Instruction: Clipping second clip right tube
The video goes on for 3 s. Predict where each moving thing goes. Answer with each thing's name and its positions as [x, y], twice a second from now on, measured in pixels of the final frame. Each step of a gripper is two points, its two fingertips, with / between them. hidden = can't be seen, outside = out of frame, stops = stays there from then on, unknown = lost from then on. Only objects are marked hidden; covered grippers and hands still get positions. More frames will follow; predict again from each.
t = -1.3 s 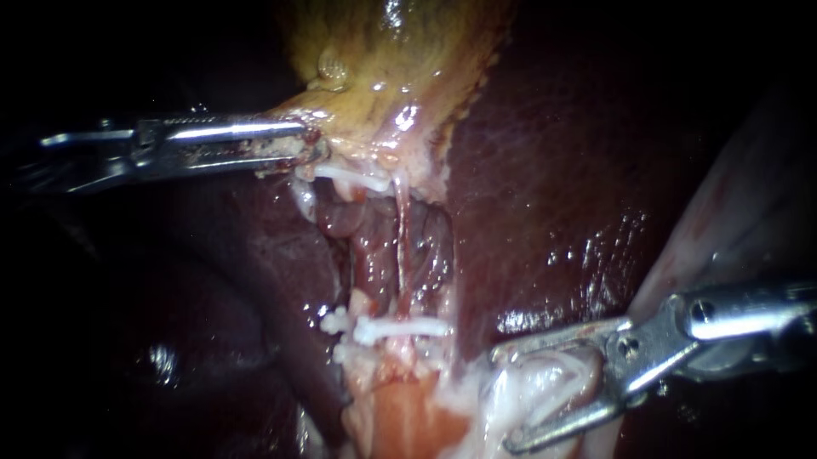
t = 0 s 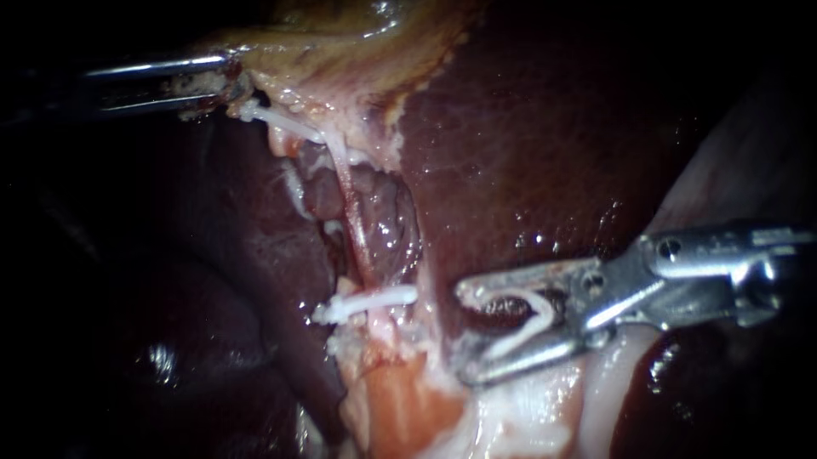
white surgical clip: [513, 319] [460, 256] [383, 270] [361, 319] [352, 331] [351, 333] [361, 334]
right gripper: [458, 291]/[460, 377] [412, 228]/[401, 306] [347, 241]/[324, 315] [313, 295]/[309, 372] [299, 310]/[297, 385] [296, 330]/[296, 366] [308, 346]/[310, 365]

